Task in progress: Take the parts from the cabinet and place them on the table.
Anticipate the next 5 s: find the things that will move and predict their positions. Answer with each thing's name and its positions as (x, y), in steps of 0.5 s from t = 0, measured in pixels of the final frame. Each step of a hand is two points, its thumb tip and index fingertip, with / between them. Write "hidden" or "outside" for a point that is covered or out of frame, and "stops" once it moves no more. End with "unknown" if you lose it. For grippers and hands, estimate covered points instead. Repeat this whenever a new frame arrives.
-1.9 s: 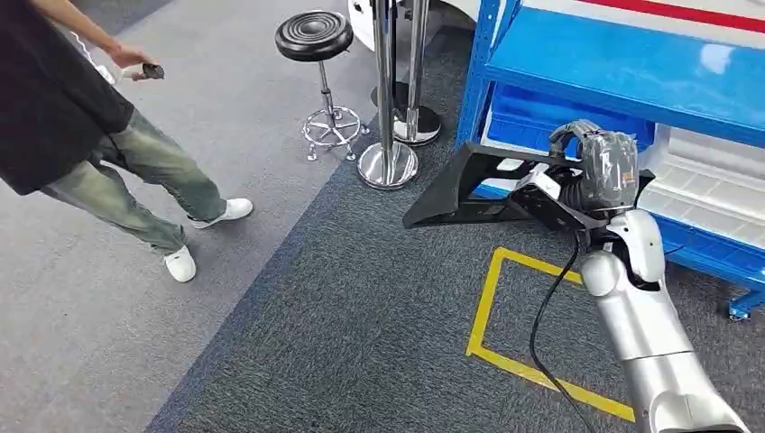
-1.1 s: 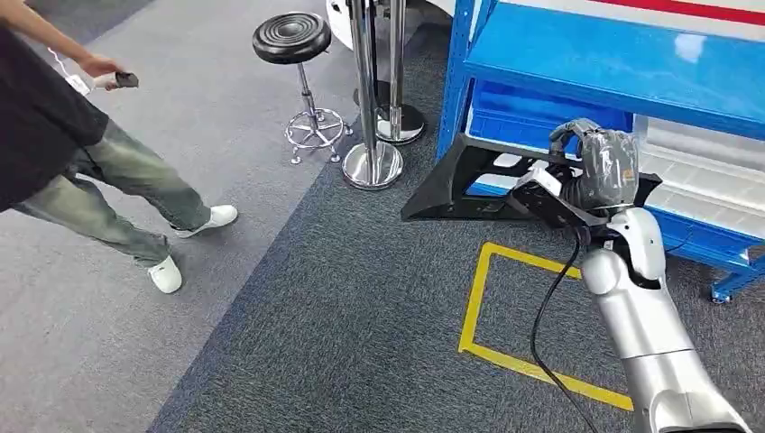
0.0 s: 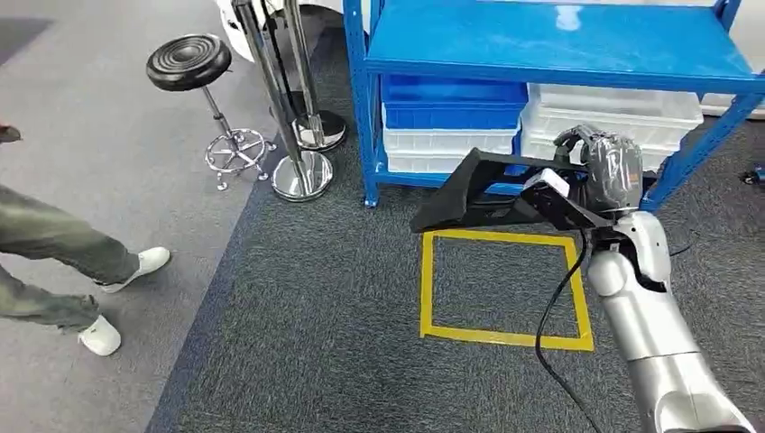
black plastic panel with cutouts: (537, 191) (538, 189) (544, 190) (545, 193) (544, 195) (547, 197) (550, 195) (570, 181) (580, 167) (591, 164) (605, 171)
right robot hand: (564, 176)/(561, 158) (567, 175)/(562, 157) (568, 177)/(563, 159) (570, 175)/(565, 157) (568, 181)/(563, 163) (571, 181)/(565, 164) (574, 183)/(567, 165) (593, 166)/(588, 146) (609, 153)/(603, 132) (622, 150)/(616, 129) (639, 153)/(635, 133)
left hand of person in white shirt: outside outside outside outside outside (690, 130)/(671, 139) (606, 104)/(592, 112) (547, 98)/(533, 106) (489, 88)/(474, 96) (427, 81)/(412, 90) (357, 78)/(343, 86)
right hand of person in white shirt: outside outside outside outside outside outside outside outside (662, 117)/(672, 125) (588, 87)/(599, 95) (504, 69)/(516, 79)

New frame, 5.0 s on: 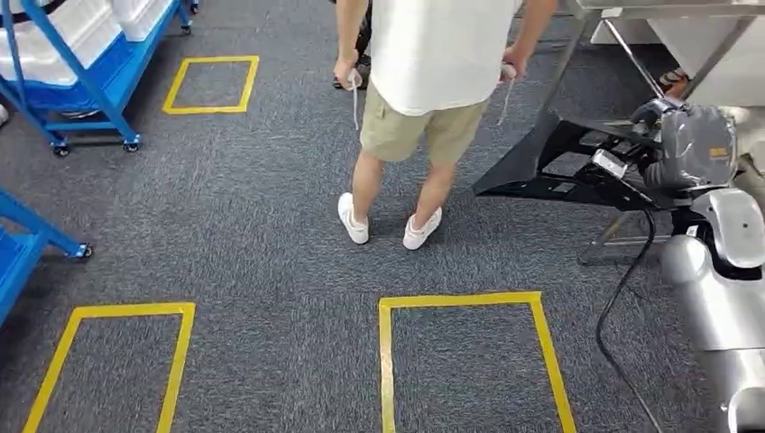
black plastic panel with cutouts: (605, 171) (612, 176) (617, 166) (625, 168) (636, 169) (647, 173) (648, 171) (643, 170) (639, 170) stops
right robot hand: (639, 153)/(635, 133) (643, 157)/(635, 138) (650, 153)/(643, 132) (656, 154)/(648, 133) (667, 154)/(659, 133) (679, 155)/(671, 134) (688, 155)/(681, 133) (691, 153)/(683, 130) (686, 151)/(679, 129) (680, 148)/(673, 126) (680, 147)/(673, 126)
left hand of person in white shirt: (357, 78)/(343, 86) (304, 79)/(292, 89) (229, 94)/(216, 104) (159, 111)/(145, 122) (76, 140)/(59, 151) outside outside outside outside outside outside
right hand of person in white shirt: (504, 69)/(516, 79) (446, 56)/(457, 66) (369, 54)/(381, 62) (304, 60)/(315, 70) (229, 74)/(245, 83) (150, 97)/(169, 101) (88, 139)/(105, 138) (74, 154)/(90, 152) (95, 130)/(111, 129) (119, 96)/(136, 97) (120, 58)/(134, 61)

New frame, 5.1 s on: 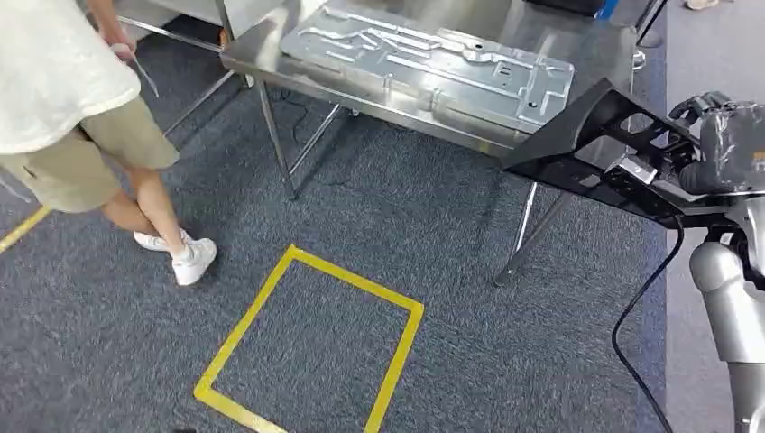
black plastic panel with cutouts: (639, 164) (633, 164) (626, 165) (611, 160) (577, 150) (533, 142) (486, 130) (495, 127) (554, 92) (596, 89) (586, 98)
right robot hand: (680, 147)/(673, 126) (671, 147)/(664, 126) (662, 147)/(655, 126) (647, 145)/(640, 124) (611, 138)/(602, 118) (560, 128)/(550, 107) (519, 117)/(508, 94) (524, 105)/(514, 82) (604, 75)/(595, 51) (654, 70)/(645, 47) (641, 84)/(632, 60)
right hand of person in white shirt: (119, 50)/(133, 54) (124, 63)/(138, 67) (129, 76)/(143, 80) (120, 85)/(134, 88) (89, 102)/(106, 103) (63, 128)/(82, 126) (45, 136)/(65, 132) outside outside outside outside

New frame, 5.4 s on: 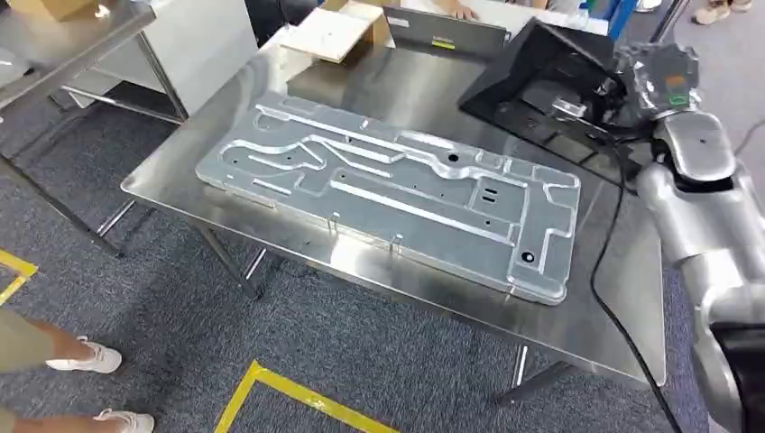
black plastic panel with cutouts: (570, 105) (542, 121) (537, 136) (548, 150) (559, 164) (571, 169) (559, 193) (562, 191) (562, 192) (551, 192) (531, 189)
right robot hand: (622, 97)/(612, 73) (575, 109)/(565, 86) (561, 119)/(559, 86) (568, 129)/(579, 78) (575, 139)/(600, 71) (601, 157)/(614, 112) (599, 179)/(586, 159) (601, 183)/(610, 151) (592, 158)/(601, 116) (584, 139)/(594, 89) (579, 126)/(592, 74)
right hand of person in white shirt: outside outside outside outside (42, 199)/(47, 215) (119, 133)/(124, 146) outside outside outside outside outside

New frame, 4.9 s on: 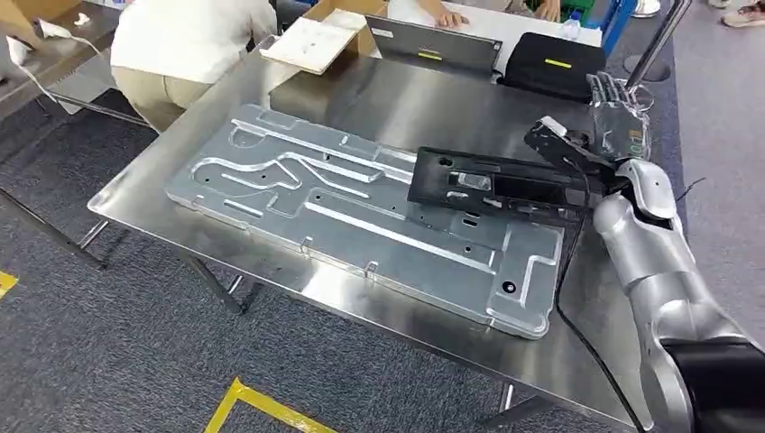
black plastic panel with cutouts: (530, 190) (536, 184) (533, 177) (557, 165) (577, 148) hidden hidden hidden hidden hidden hidden
right robot hand: (577, 130)/(589, 75) (586, 106)/(602, 67) (592, 104)/(623, 50) (611, 116)/(638, 36) (621, 120)/(650, 39) (623, 132)/(654, 54) (631, 132)/(666, 51) (629, 136)/(661, 56) (618, 132)/(650, 47) (610, 131)/(640, 44) (602, 130)/(631, 41)

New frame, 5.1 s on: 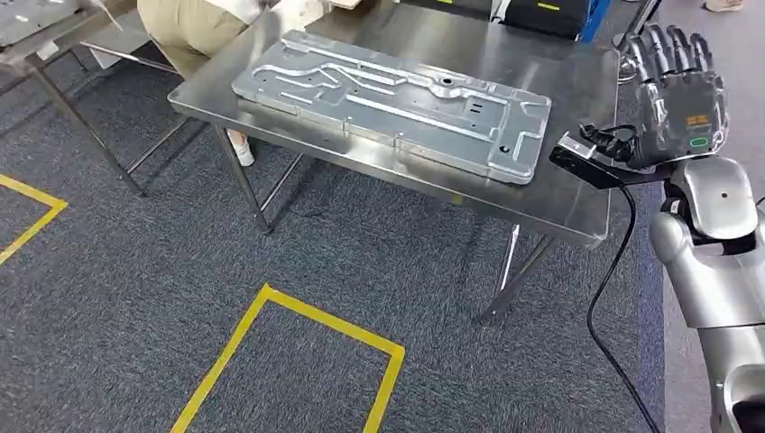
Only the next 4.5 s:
right robot hand: (600, 130)/(629, 41) (604, 133)/(633, 49) (625, 122)/(666, 37) (631, 138)/(673, 55) (624, 149)/(667, 65) (623, 155)/(675, 66) (637, 160)/(709, 62) (628, 172)/(685, 79) (618, 183)/(661, 96) (608, 195)/(637, 114)

